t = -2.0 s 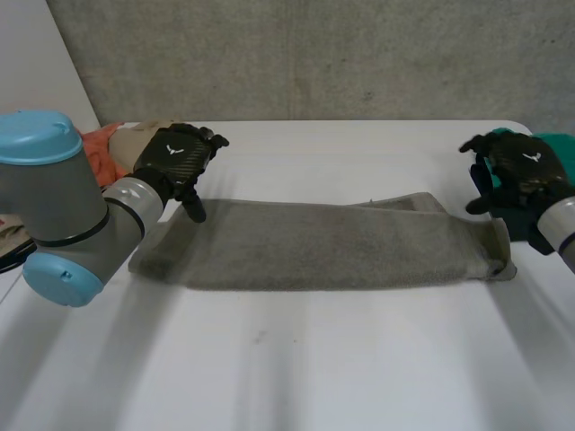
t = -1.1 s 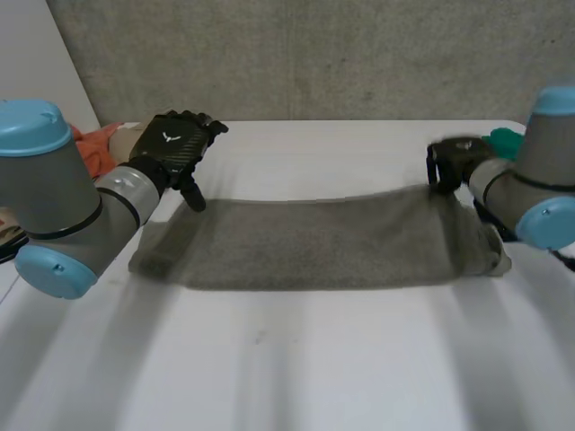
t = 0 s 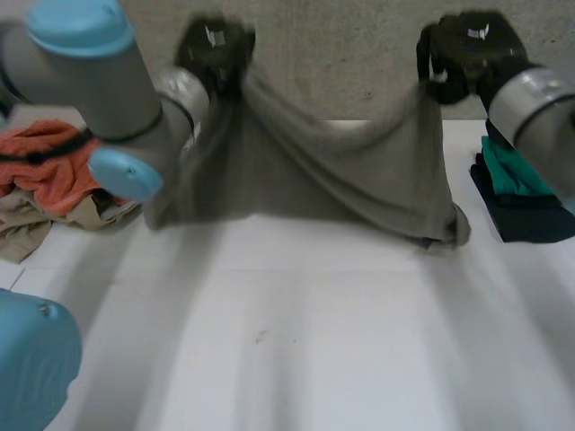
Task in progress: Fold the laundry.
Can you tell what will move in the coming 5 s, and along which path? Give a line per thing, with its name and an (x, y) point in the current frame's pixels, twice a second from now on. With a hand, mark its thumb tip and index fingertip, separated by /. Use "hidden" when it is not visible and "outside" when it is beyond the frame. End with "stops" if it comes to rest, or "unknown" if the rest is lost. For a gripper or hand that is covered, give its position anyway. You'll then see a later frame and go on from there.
gray towel: (310, 168) (306, 211) (304, 236) (304, 236) (304, 236) (304, 236) (304, 236) (300, 234) (312, 234) (323, 234) (326, 238)
left robot hand: (235, 92)/(246, 76) (211, 202)/(233, 155) (181, 274)/(211, 214) (143, 292)/(177, 242) (139, 286)/(173, 234) (140, 283)/(175, 229) (142, 281)/(177, 227) (141, 279)/(175, 226) (170, 281)/(203, 233) (199, 284)/(232, 241) (174, 247)/(191, 231)
right robot hand: (435, 92)/(423, 79) (417, 198)/(393, 158) (420, 267)/(389, 215) (451, 283)/(422, 240) (445, 266)/(423, 232) (457, 257)/(433, 215) (451, 272)/(429, 234) (442, 237)/(429, 223) (468, 237)/(456, 223) (494, 237)/(482, 223) (525, 250)/(509, 235)

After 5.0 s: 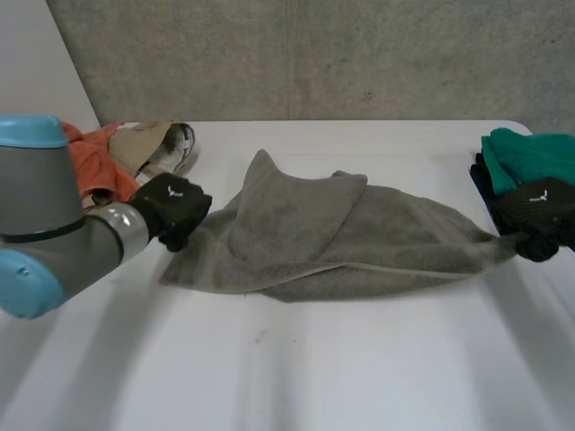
gray towel: (326, 238) (330, 241) (329, 264) (313, 167) (297, 124) (287, 203) (289, 206) (296, 208) (320, 223) (325, 226) (325, 226)
left robot hand: (174, 247)/(191, 231) (225, 274)/(241, 257) (175, 299)/(193, 283) (167, 187)/(180, 173) (163, 144)/(178, 119) (161, 256)/(194, 198) (140, 268)/(166, 230) (125, 255)/(144, 237) (151, 290)/(189, 245) (158, 290)/(199, 241) (165, 279)/(202, 233)
right robot hand: (525, 250)/(509, 235) (506, 247)/(492, 232) (509, 303)/(482, 286) (491, 183)/(473, 164) (471, 132)/(461, 112) (452, 234)/(441, 216) (456, 239)/(444, 221) (486, 251)/(470, 233) (492, 227)/(480, 208) (476, 213)/(468, 195) (471, 218)/(461, 199)

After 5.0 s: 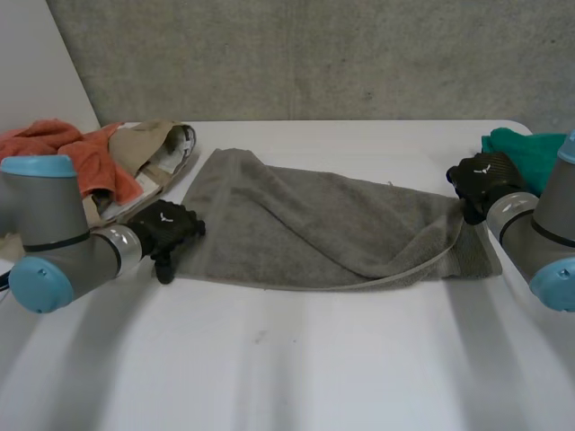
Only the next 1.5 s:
gray towel: (325, 226) (330, 222) (323, 260) (322, 232)
left robot hand: (165, 279)/(202, 233) (162, 242)/(175, 229) (107, 318)/(132, 304) (160, 197)/(172, 184)
right robot hand: (471, 218)/(461, 199) (481, 220)/(471, 201) (532, 302)/(508, 283) (491, 201)/(479, 185)

